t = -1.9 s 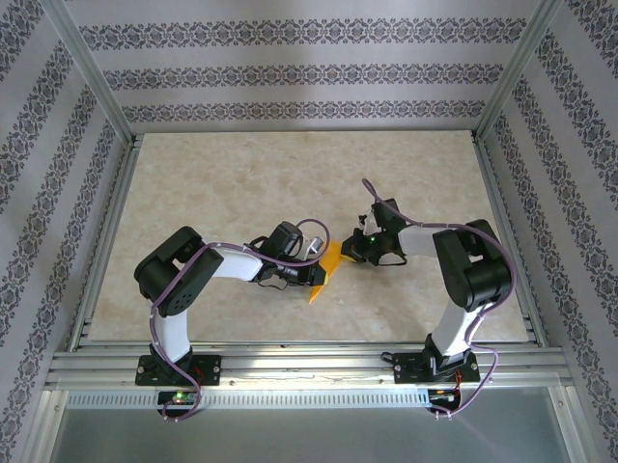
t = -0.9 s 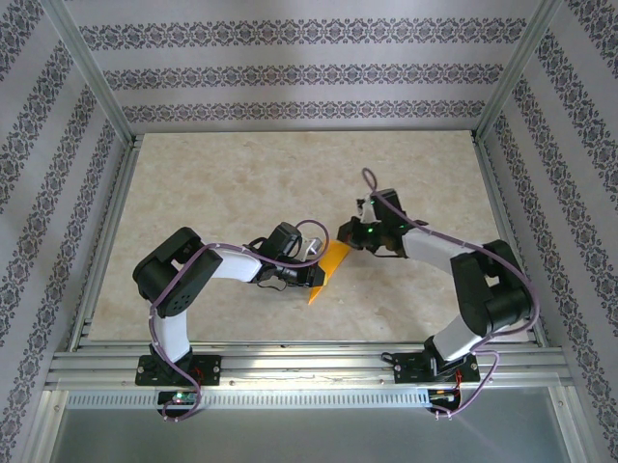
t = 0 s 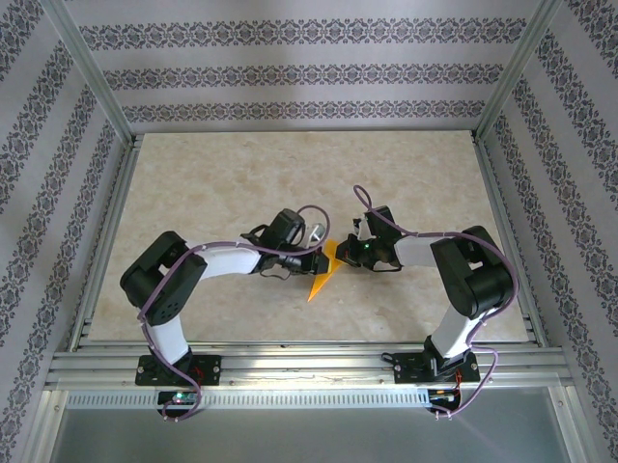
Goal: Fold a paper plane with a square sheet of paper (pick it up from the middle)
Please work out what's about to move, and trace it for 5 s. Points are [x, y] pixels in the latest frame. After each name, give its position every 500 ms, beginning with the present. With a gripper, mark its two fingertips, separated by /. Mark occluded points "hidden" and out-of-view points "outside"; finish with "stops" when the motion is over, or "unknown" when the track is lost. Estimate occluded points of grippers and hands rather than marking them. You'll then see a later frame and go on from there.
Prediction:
robot's left gripper: [330, 269]/[330, 269] [338, 261]/[338, 261] [325, 279]/[325, 279] [338, 266]/[338, 266] [334, 275]/[334, 275] [316, 289]/[316, 289] [321, 289]/[322, 289] [317, 297]/[318, 297] [313, 292]/[314, 292] [333, 275]/[333, 275] [330, 278]/[330, 278]
robot's right gripper: [336, 257]/[336, 257] [336, 257]/[336, 257] [335, 257]/[335, 257] [336, 257]/[336, 257] [336, 257]/[336, 257] [336, 257]/[336, 257] [337, 257]/[337, 257] [337, 257]/[337, 257] [337, 257]/[337, 257] [337, 256]/[337, 256] [354, 246]/[354, 246]

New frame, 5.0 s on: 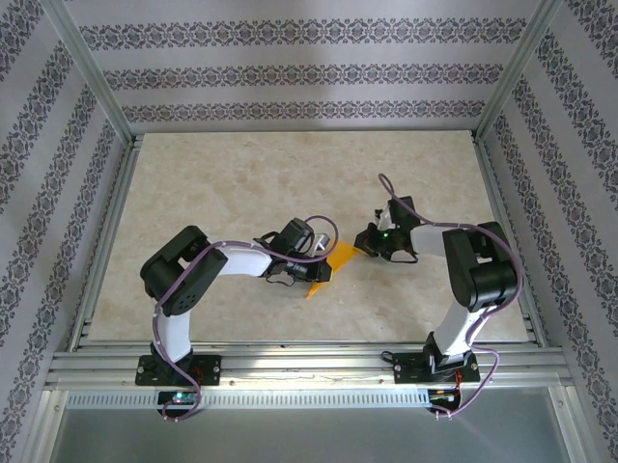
orange paper plane: [331, 262] [323, 261] [317, 258] [317, 258] [317, 258] [318, 258] [320, 258] [314, 252] [303, 249] stops
robot's left gripper: [330, 278]/[330, 278] [322, 276]/[322, 276] [297, 250]/[302, 248] [302, 265]/[306, 264] [303, 268]/[308, 267] [305, 269]/[311, 268] [311, 269]/[313, 268] [311, 263]/[311, 263] [300, 257]/[300, 257] stops
robot's right gripper: [354, 246]/[354, 246] [354, 227]/[356, 229] [332, 253]/[336, 255] [331, 254]/[336, 257] [331, 256]/[336, 258] [328, 263]/[331, 265] [328, 263]/[331, 265] [327, 260]/[333, 263] [318, 249]/[327, 255] [307, 248]/[315, 254] [315, 256]/[317, 256]

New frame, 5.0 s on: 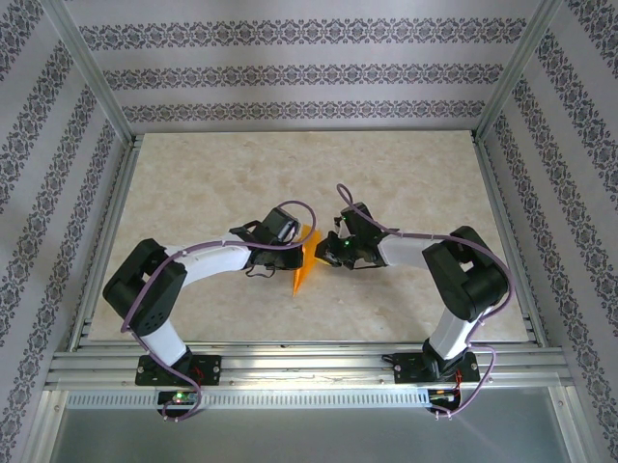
orange paper plane: [304, 254] [305, 254] [306, 255] [306, 255] [306, 255] [306, 255] [306, 255] [306, 255] [306, 256] [300, 249] [296, 243]
robot's left gripper: [298, 262]/[300, 262] [298, 258]/[306, 258] [300, 263]/[308, 263] [301, 267]/[310, 267] [298, 270]/[311, 270] [301, 267]/[311, 267] [302, 269]/[307, 269] [302, 269]/[307, 269] [303, 270]/[307, 270] [302, 266]/[302, 266] [293, 255]/[294, 255]
robot's right gripper: [315, 255]/[316, 256] [317, 257]/[317, 257] [316, 257]/[316, 257] [316, 257]/[316, 257] [316, 257]/[316, 257] [316, 257]/[316, 257] [315, 257]/[315, 257] [315, 258]/[315, 258] [315, 258]/[315, 258] [321, 248]/[327, 252] [342, 251]/[348, 257]

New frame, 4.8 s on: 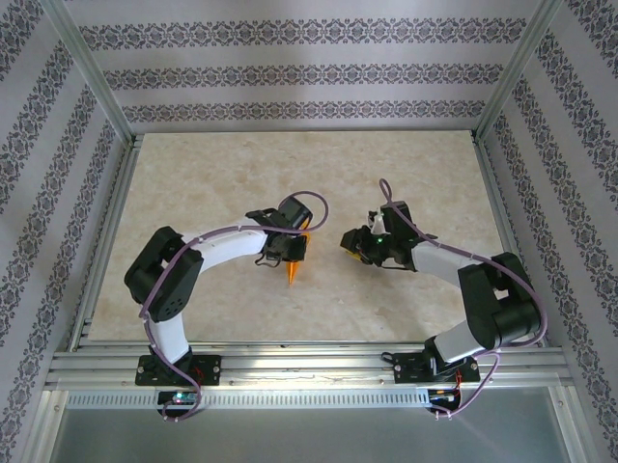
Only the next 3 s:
robot's left gripper: [294, 255]/[295, 255] [291, 258]/[294, 258] [291, 258]/[296, 258] [292, 249]/[303, 249] [290, 245]/[304, 245] [279, 227]/[300, 226] [176, 227]/[211, 221]
robot's right gripper: [340, 245]/[346, 250] [341, 251]/[348, 257] [341, 251]/[348, 257] [343, 247]/[350, 253] [353, 243]/[360, 248] [378, 228]/[393, 235] [403, 225]/[437, 228]

